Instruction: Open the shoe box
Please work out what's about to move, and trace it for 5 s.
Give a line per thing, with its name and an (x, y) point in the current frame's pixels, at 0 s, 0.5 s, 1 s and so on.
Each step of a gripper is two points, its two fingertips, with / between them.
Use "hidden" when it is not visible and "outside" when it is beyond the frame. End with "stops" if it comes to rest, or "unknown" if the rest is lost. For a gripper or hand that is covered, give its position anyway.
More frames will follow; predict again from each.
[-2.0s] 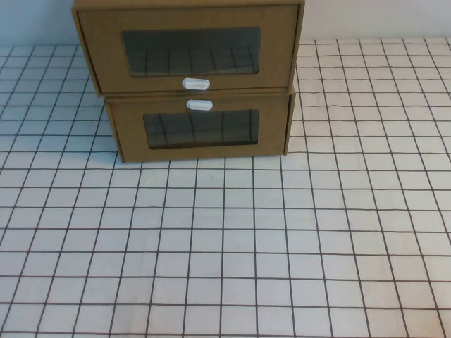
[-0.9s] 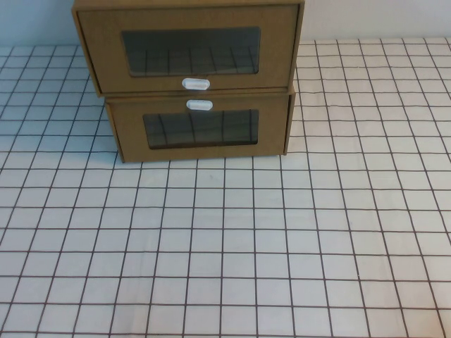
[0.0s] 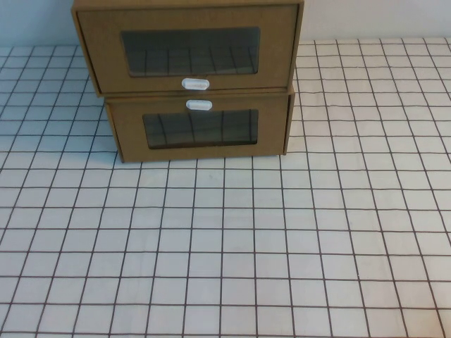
right gripper: outside outside outside outside outside outside outside (350, 168)/(353, 182) (298, 139)/(298, 157) (247, 109)/(243, 132) (204, 86)/(198, 111)

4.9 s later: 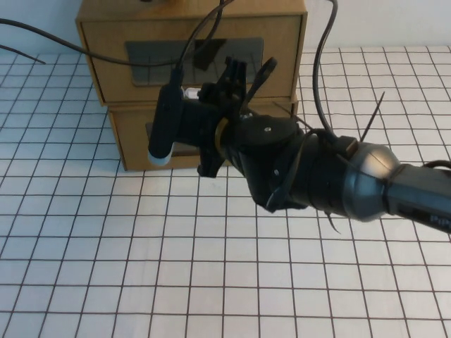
brown cardboard shoe box drawer: (193, 59) (193, 59) (193, 59) (193, 58) (193, 58) (193, 57) (192, 57) (193, 62) (195, 83) (193, 111) (192, 128)
right gripper: (205, 86)/(199, 113) (199, 85)/(194, 107) (198, 84)/(194, 103) (198, 83)/(195, 100) (198, 82)/(195, 97) (198, 82)/(196, 95) (197, 82)/(196, 92) (198, 94)/(197, 103) (206, 144)/(204, 154) (221, 193)/(217, 204) (247, 194)/(243, 206)

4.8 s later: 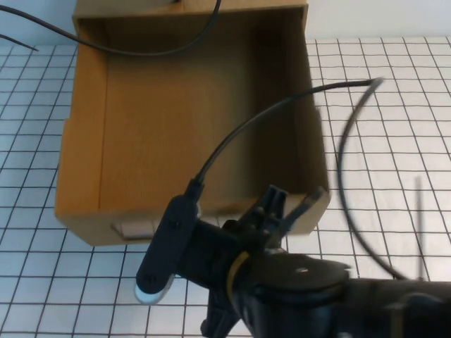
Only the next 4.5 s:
left gripper: (175, 1)/(180, 0) outside outside outside outside outside (26, 296)/(37, 299) (26, 296)/(37, 299) (17, 291)/(28, 295) (8, 286)/(19, 290)
right gripper: (230, 223)/(225, 234) (273, 151)/(268, 164) (438, 68)/(445, 88) outside outside outside outside outside outside outside

